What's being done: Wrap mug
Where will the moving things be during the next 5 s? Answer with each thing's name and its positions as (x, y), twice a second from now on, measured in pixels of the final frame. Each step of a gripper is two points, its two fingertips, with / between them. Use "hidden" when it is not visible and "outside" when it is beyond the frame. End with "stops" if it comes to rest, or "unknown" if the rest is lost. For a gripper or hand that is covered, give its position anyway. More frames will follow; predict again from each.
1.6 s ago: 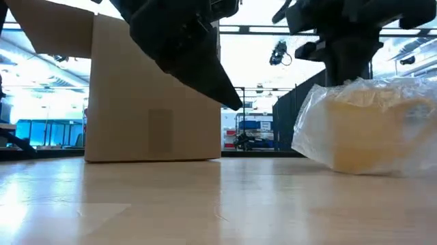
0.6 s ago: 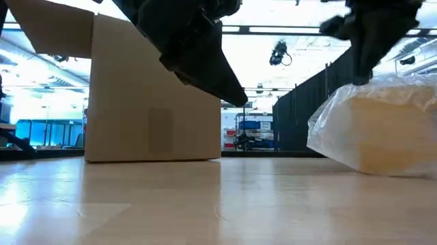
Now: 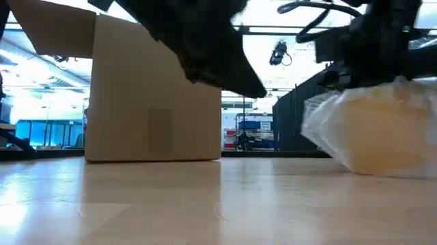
yellow mug: (386, 134) (366, 134) (352, 133) (347, 133) (330, 132) (326, 132) (331, 132) (341, 132) (344, 133) stops
clear bubble wrap: (380, 129) (365, 128) (358, 128) (356, 127) (352, 126) (347, 126) (346, 127) (355, 126) (354, 127) stops
left gripper: (264, 95)/(259, 96) (275, 132)/(270, 132) (297, 141)/(292, 142) (297, 148)/(292, 148) (285, 157)/(281, 156) (290, 156)/(286, 156) (288, 161)/(287, 157) (284, 165)/(289, 156) (281, 163)/(286, 156) (279, 162)/(284, 155) (276, 166)/(275, 163)
right gripper: (374, 140)/(367, 140) (359, 133)/(352, 133) (344, 130)/(337, 130) (358, 93)/(351, 93) (366, 94)/(357, 95) (342, 99)/(336, 99) (335, 112)/(328, 112) (334, 98)/(328, 98) (338, 106)/(331, 106) (344, 102)/(338, 102) (338, 130)/(332, 130)

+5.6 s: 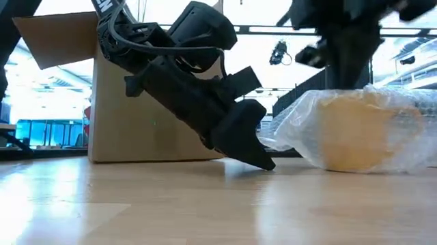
yellow mug: (363, 133) (363, 133) (367, 133) (373, 133) (378, 133) (385, 133) (374, 121) (345, 92) (316, 63) (251, 0) (251, 0)
clear bubble wrap: (358, 130) (357, 131) (359, 131) (364, 130) (368, 129) (372, 129) (362, 116) (337, 82) (313, 48) (261, 3) (259, 5)
left gripper: (273, 167)/(270, 165) (271, 167)/(269, 165) (268, 165)/(265, 164) (264, 163)/(262, 162) (262, 157)/(259, 156) (264, 136)/(260, 136) (268, 118)/(263, 120) outside outside outside (166, 23)/(122, 15)
right gripper: (346, 97)/(340, 97) (350, 125)/(343, 125) (352, 120)/(346, 121) (357, 108)/(351, 108) (364, 119)/(358, 119) (381, 86)/(368, 92) (389, 69)/(368, 83) (362, 58)/(349, 65) (335, 48)/(330, 48) outside outside

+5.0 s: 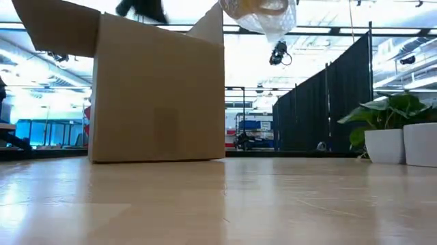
cardboard box: (154, 87) (180, 82) (203, 76) (215, 77) (223, 78) (228, 77) (243, 75) (242, 74) (232, 71) (237, 69) (246, 68)
left gripper: (166, 23)/(122, 15) outside outside outside outside (173, 65)/(166, 65) (181, 68)/(174, 68) (179, 67)/(172, 67) (166, 59)/(159, 59) outside outside

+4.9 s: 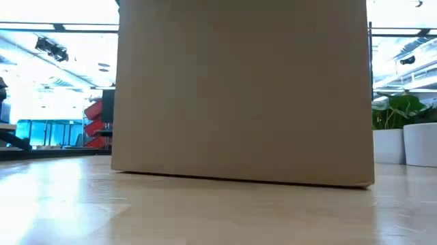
cardboard box: (243, 68) (258, 66) (277, 63) (281, 63) (283, 61) (283, 75) (287, 77) (290, 78) (264, 80) (249, 82) (249, 82)
left gripper: outside outside (160, 34)/(154, 37) (85, 0)/(75, 0) outside (153, 18)/(147, 17) (118, 8)/(112, 10) (94, 1)/(85, 2) (98, 62)/(92, 65) (96, 98)/(91, 100) (112, 100)/(107, 103)
right gripper: outside outside outside outside outside outside outside (379, 0)/(382, 0) (344, 69)/(348, 73) (338, 63)/(341, 66) (342, 63)/(346, 66)

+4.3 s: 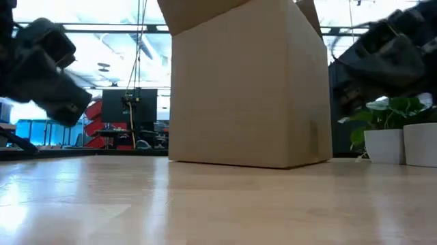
left gripper: (90, 97)/(85, 99) (106, 99)/(101, 102) (122, 102)/(116, 105) (133, 98)/(127, 101) (126, 69)/(122, 71) (124, 57)/(121, 60) (124, 53)/(121, 56) stops
right gripper: (336, 63)/(339, 66) (341, 63)/(344, 66) (345, 63)/(349, 66) stops

